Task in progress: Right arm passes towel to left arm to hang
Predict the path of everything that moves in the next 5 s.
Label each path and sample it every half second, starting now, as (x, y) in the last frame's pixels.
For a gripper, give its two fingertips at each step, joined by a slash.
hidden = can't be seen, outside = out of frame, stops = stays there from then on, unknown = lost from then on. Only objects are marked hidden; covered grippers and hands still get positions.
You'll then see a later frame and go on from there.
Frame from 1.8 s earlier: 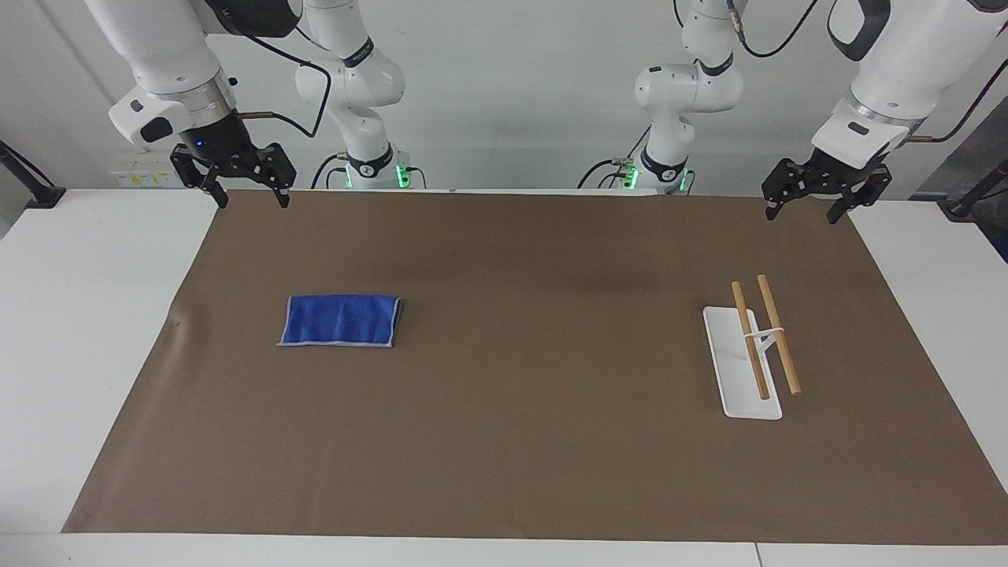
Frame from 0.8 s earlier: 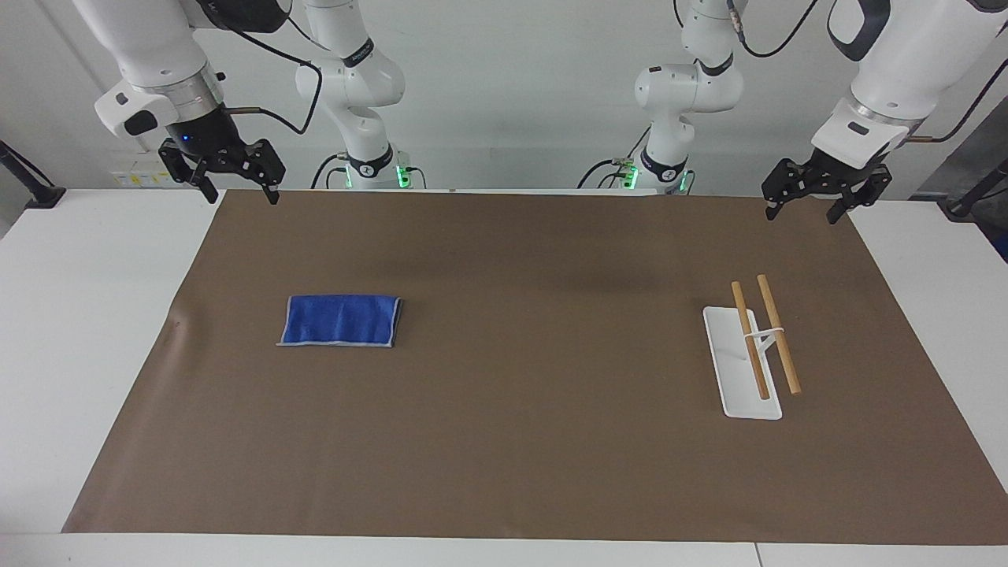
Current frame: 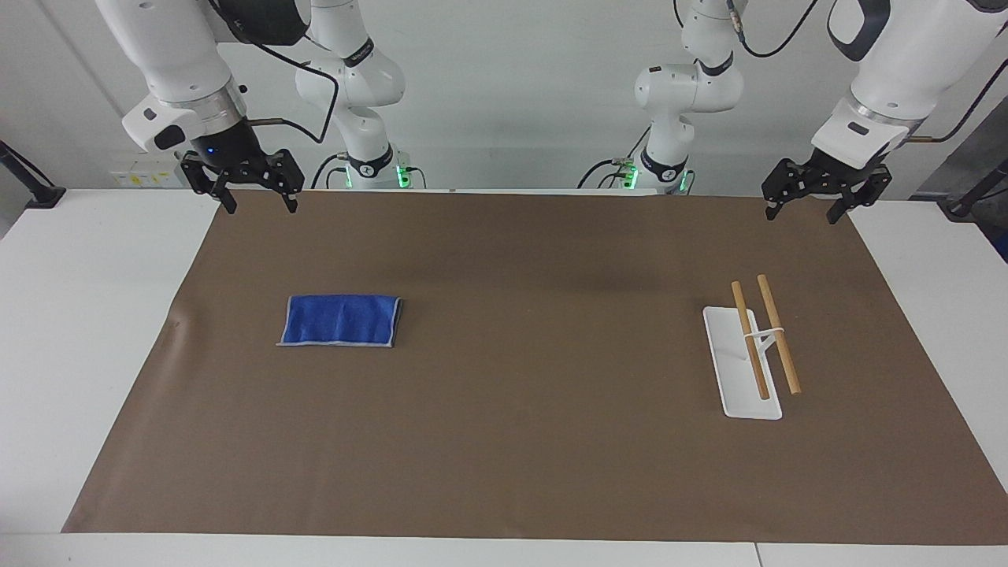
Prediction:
robot's right gripper: (235, 209)/(292, 208) (282, 236)/(335, 234) (316, 295)/(362, 293) (324, 317)/(367, 314) (326, 321)/(367, 319) (318, 327)/(359, 327) (323, 325)/(363, 323) (324, 321)/(364, 320) (329, 321)/(358, 320) (342, 321)/(344, 321) (337, 320)/(340, 320)

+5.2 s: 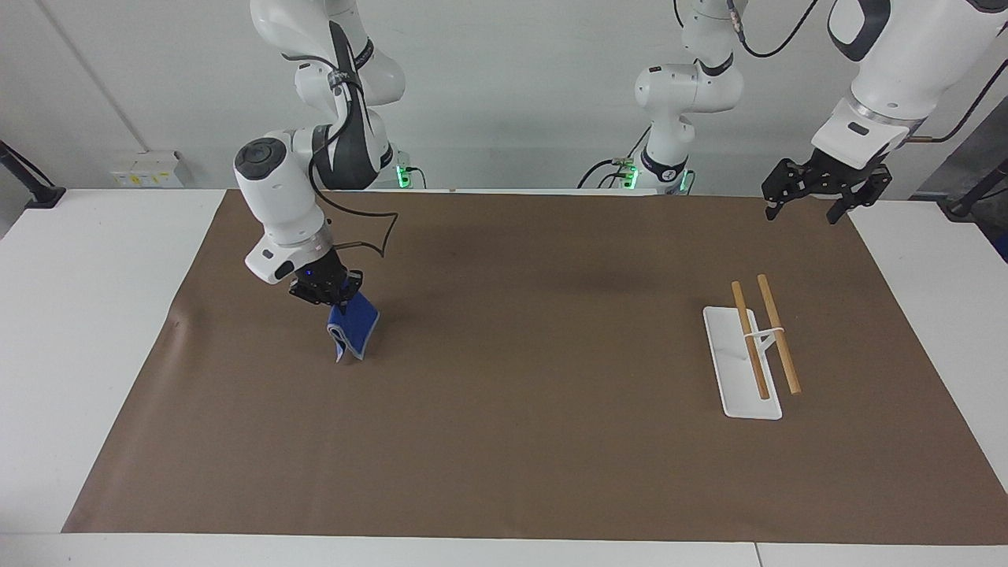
blue towel: (353, 324) (387, 285) (444, 262) (475, 247) (499, 242) (516, 234) (526, 232) (526, 232) (526, 232) (527, 234) (544, 247)
robot's left gripper: (773, 215)/(830, 218) (771, 213)/(828, 216) (760, 196)/(818, 201) (747, 197)/(801, 205) (678, 214)/(721, 218) (614, 219)/(638, 211) (568, 218)/(580, 201) (540, 220)/(544, 199) (539, 236)/(538, 218) (540, 237)/(540, 234) (550, 241)/(550, 241)
robot's right gripper: (340, 311)/(342, 311) (372, 274)/(374, 274) (432, 255)/(434, 254) (463, 242)/(464, 241) (488, 235)/(489, 234) (503, 228)/(504, 227) (515, 224)/(516, 223) stops

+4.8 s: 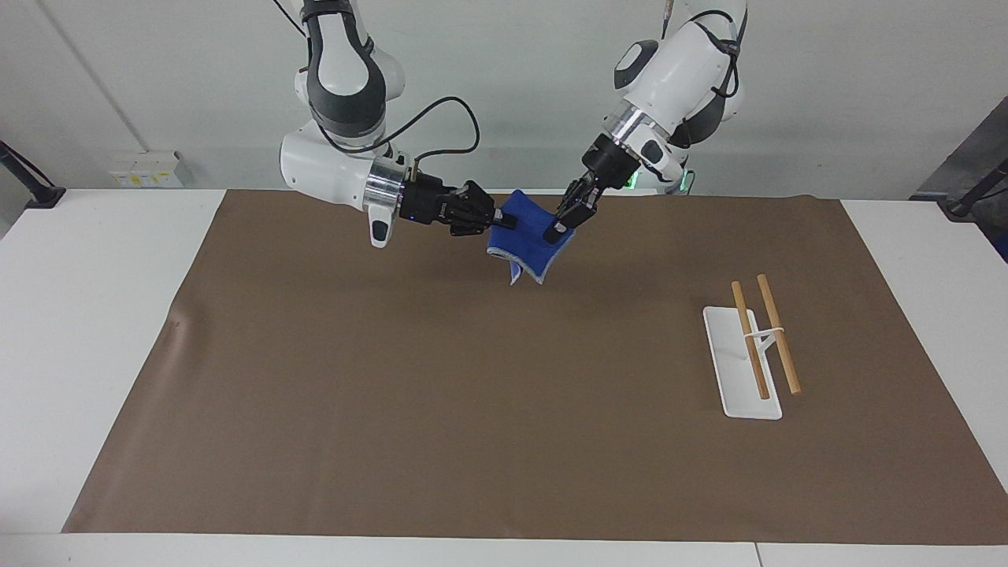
blue towel: (529, 236) (566, 263) (623, 294) (701, 322) (755, 329) (782, 328) (774, 330) (754, 339) stops
robot's left gripper: (549, 240)/(548, 240) (565, 249)/(565, 248) (641, 280)/(641, 280) (723, 309)/(722, 308) (800, 315)/(799, 315) (841, 312)/(840, 311) (848, 314)/(835, 310) (886, 305)/(829, 287) (861, 296)/(810, 272) (768, 300)/(734, 271) (734, 297)/(723, 270)
robot's right gripper: (514, 226)/(515, 224) (503, 239)/(509, 230) (438, 264)/(470, 243) (364, 279)/(411, 267) (309, 264)/(362, 256) (261, 224)/(318, 219) (227, 197)/(285, 196) (218, 194)/(275, 194) stops

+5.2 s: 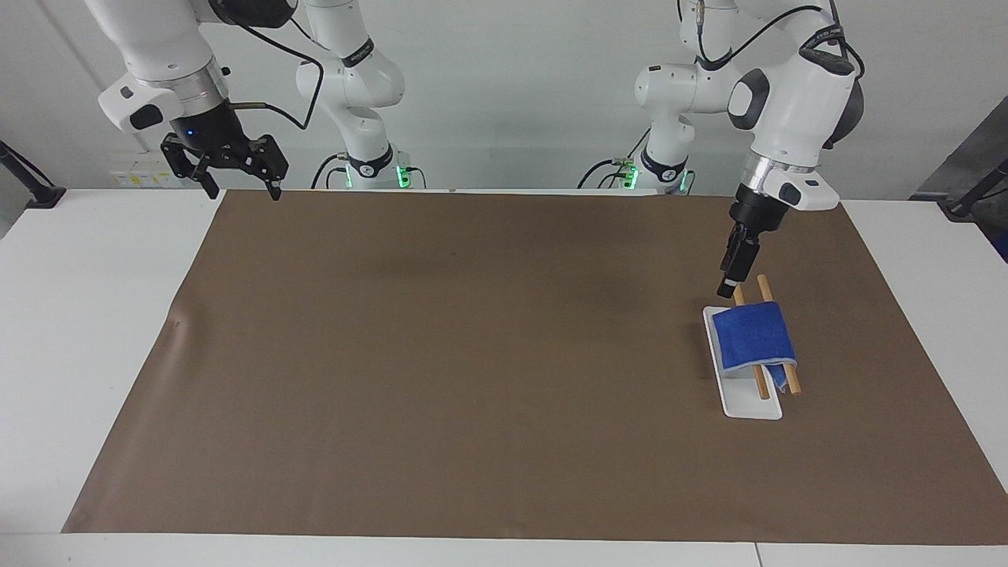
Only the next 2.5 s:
robot's left gripper: (726, 295)/(727, 271) (737, 287)/(769, 278) (779, 272)/(826, 266) (778, 248)/(839, 248) (761, 209)/(818, 211) (761, 208)/(819, 210)
robot's right gripper: (217, 195)/(275, 196) (216, 192)/(274, 193) (214, 199)/(272, 200) (214, 195)/(272, 196) (213, 189)/(271, 191) (187, 187)/(245, 188)

